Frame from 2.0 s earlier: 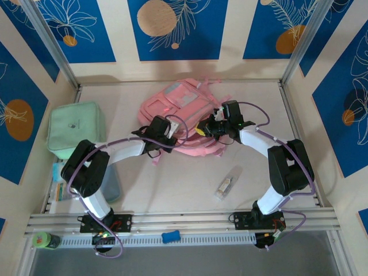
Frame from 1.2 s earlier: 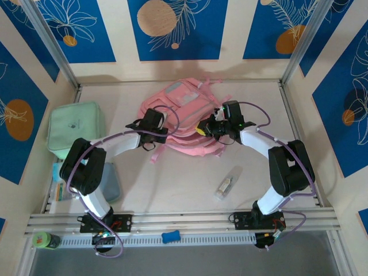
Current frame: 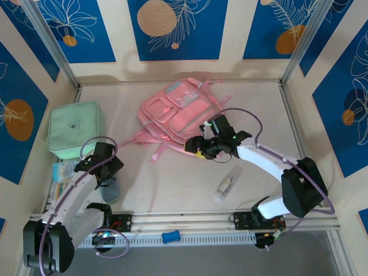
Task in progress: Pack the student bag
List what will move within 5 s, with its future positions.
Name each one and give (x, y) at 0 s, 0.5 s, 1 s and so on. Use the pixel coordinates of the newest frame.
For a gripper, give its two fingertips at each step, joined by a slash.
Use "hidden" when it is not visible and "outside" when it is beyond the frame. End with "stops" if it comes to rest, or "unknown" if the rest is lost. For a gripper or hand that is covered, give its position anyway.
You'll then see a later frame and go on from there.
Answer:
blue-grey pencil case: (109, 182) (124, 176) (146, 168) (147, 169) (148, 168) (148, 169) (145, 170) (150, 161) (180, 145) (224, 128) (231, 126)
robot's left gripper: (98, 179)/(115, 165) (119, 178)/(134, 163) (133, 165)/(146, 151) (134, 170)/(139, 165) (140, 165)/(142, 163) (139, 167)/(140, 165) (136, 169)/(138, 167) (127, 168)/(134, 161) (138, 134)/(153, 133) (187, 123)/(199, 134) (193, 122)/(199, 129)
robot's right gripper: (186, 150)/(196, 154) (188, 150)/(198, 154) (176, 159)/(186, 161) (155, 172)/(165, 172) (153, 173)/(160, 174) (151, 173)/(160, 174) (151, 173)/(155, 174) (152, 169)/(154, 169) (187, 138)/(188, 138) (226, 132)/(227, 133) (233, 131)/(234, 132)

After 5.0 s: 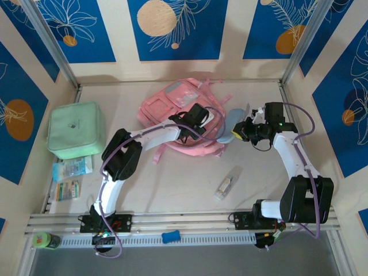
pink backpack: (183, 117) (183, 117) (191, 124) (193, 125) (193, 125) (192, 125) (191, 125) (192, 123) stops
blue-grey pencil case: (231, 126) (224, 128) (202, 131) hidden hidden hidden hidden hidden hidden hidden hidden
robot's left gripper: (193, 122)/(199, 129) (193, 115)/(193, 115) (194, 113)/(194, 113) (193, 112)/(193, 112) (193, 116)/(195, 117) (170, 122)/(180, 122) (159, 136)/(169, 131) (165, 139)/(173, 133) (166, 140)/(176, 135) (161, 143)/(171, 137) (166, 137)/(174, 132)
robot's right gripper: (233, 131)/(234, 132) (231, 133)/(232, 134) (200, 132)/(201, 133) (188, 122)/(192, 126) (212, 125)/(217, 129) (205, 144)/(212, 146) (189, 158)/(197, 159) (195, 150)/(202, 151) (191, 152)/(198, 152) (186, 150)/(195, 150) (185, 151)/(195, 151)

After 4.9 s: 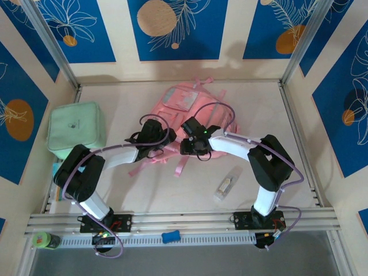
robot's right gripper: (185, 150)/(195, 150) (185, 150)/(195, 150) (185, 147)/(193, 147) (186, 145)/(194, 145) (183, 141)/(189, 140) (183, 142)/(188, 141) (183, 143)/(190, 142) (183, 143)/(188, 143) (184, 144)/(190, 144) (184, 144)/(187, 144) (186, 144)/(186, 144)

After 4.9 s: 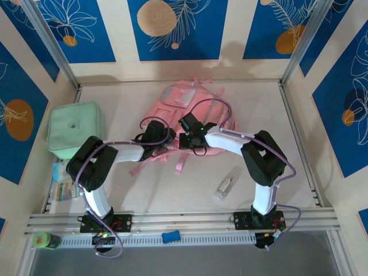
pink backpack: (190, 119) (190, 119) (189, 118) (189, 118) (189, 118) (189, 121) (190, 124) stops
robot's left gripper: (168, 139)/(173, 134) (166, 137)/(170, 132) (164, 139)/(168, 134) (180, 146)/(184, 141) (185, 143)/(187, 140) (181, 139)/(181, 139) (164, 136)/(164, 136) (154, 133)/(160, 128) (165, 147)/(171, 140) (169, 144)/(170, 142) (167, 142)/(167, 142)
robot's right gripper: (186, 144)/(186, 144) (196, 149)/(196, 149) (194, 152)/(195, 152) (195, 152)/(195, 152) (195, 151)/(195, 151) (198, 149)/(199, 149) (202, 148)/(202, 148) (187, 155)/(187, 155) (187, 155)/(187, 155) (187, 155)/(187, 155) (196, 154)/(196, 154)

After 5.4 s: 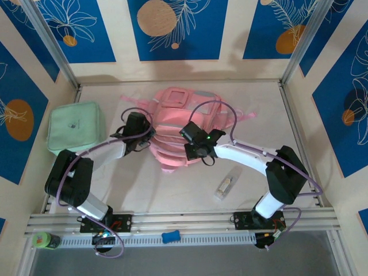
pink backpack: (186, 125) (184, 125) (184, 125) (182, 126) (179, 128) (177, 128) (176, 126) (176, 123) (176, 122) (175, 122) (173, 123)
robot's left gripper: (152, 130)/(152, 130) (155, 142)/(161, 136) (168, 146)/(173, 139) (173, 142)/(173, 142) (158, 142)/(158, 142) (150, 139)/(150, 139) (151, 144)/(159, 140) (162, 151)/(176, 147) (157, 135)/(172, 131) (156, 141)/(176, 137) (160, 141)/(180, 135)
robot's right gripper: (195, 151)/(195, 151) (188, 150)/(188, 150) (188, 151)/(189, 151) (191, 151)/(191, 151) (200, 150)/(200, 150) (206, 138)/(206, 138) (195, 134)/(203, 135) (188, 128)/(193, 129) (189, 125)/(189, 125) (183, 128)/(183, 128) (183, 128)/(183, 128)

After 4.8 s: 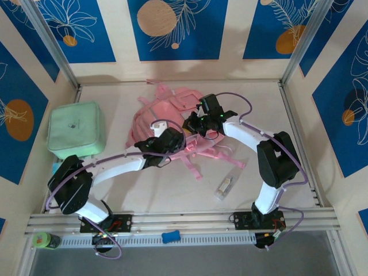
pink backpack: (173, 123) (173, 123) (172, 123) (172, 123) (172, 123) (174, 124) (178, 125) (180, 125) (181, 125) (182, 126) (190, 131)
robot's left gripper: (159, 142)/(179, 138) (157, 144)/(177, 136) (153, 144)/(166, 141) (161, 142)/(170, 140) (164, 141)/(168, 140) (165, 139)/(165, 139) (187, 139)/(187, 139) (175, 143)/(175, 143) (176, 144)/(176, 144) (180, 145)/(180, 145) (179, 146)/(179, 146)
robot's right gripper: (183, 128)/(183, 128) (184, 128)/(184, 128) (183, 127)/(183, 127) (183, 127)/(184, 127) (183, 126)/(183, 127) (185, 124)/(185, 124) (193, 114)/(193, 114) (198, 113)/(202, 116) (185, 135)/(190, 142) (189, 135)/(189, 136) (207, 129)/(207, 129)

